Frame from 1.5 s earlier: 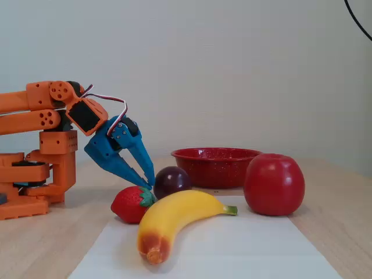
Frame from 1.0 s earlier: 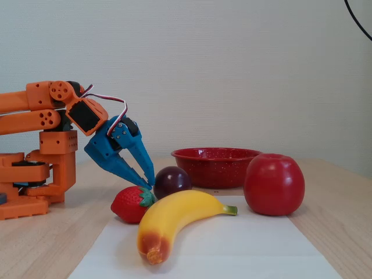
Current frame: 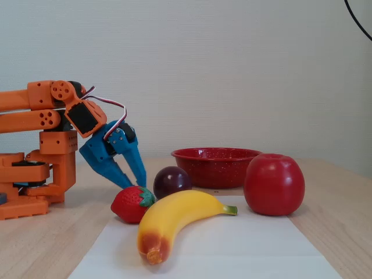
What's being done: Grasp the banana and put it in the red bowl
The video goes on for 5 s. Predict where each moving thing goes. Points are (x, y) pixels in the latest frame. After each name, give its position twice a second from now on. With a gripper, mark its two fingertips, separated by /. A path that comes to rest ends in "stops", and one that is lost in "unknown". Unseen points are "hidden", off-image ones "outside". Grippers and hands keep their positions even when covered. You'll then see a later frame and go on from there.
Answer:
blue robot gripper: (138, 195)/(144, 191) (137, 157)/(143, 153) (137, 120)/(141, 116) (148, 117)/(153, 113) (148, 134)/(177, 134) (141, 153)/(195, 152) (132, 172)/(210, 169) (134, 190)/(222, 184) (134, 216)/(222, 211) (131, 228)/(214, 227) (147, 230)/(196, 233)

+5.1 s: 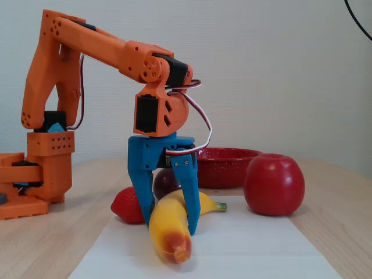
yellow banana: (178, 219) (188, 188) (197, 157) (203, 131) (203, 110) (208, 106) (220, 128) (231, 151) stops
blue robot gripper: (151, 230)/(192, 234) (161, 201)/(201, 203) (171, 172)/(211, 173) (178, 145)/(214, 143) (180, 124)/(210, 114) (183, 117)/(210, 102) (186, 132)/(215, 115) (190, 147)/(221, 128) (188, 113)/(202, 103) (179, 92)/(183, 88) (166, 110)/(169, 105)

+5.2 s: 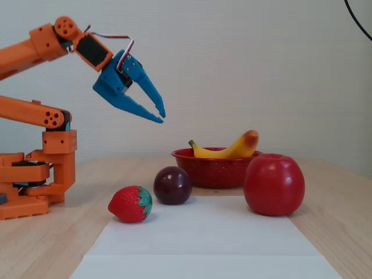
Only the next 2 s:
blue robot gripper: (162, 122)/(164, 117) (177, 158)/(177, 153) (167, 169)/(169, 164) (158, 180)/(160, 175) (151, 188)/(153, 184)

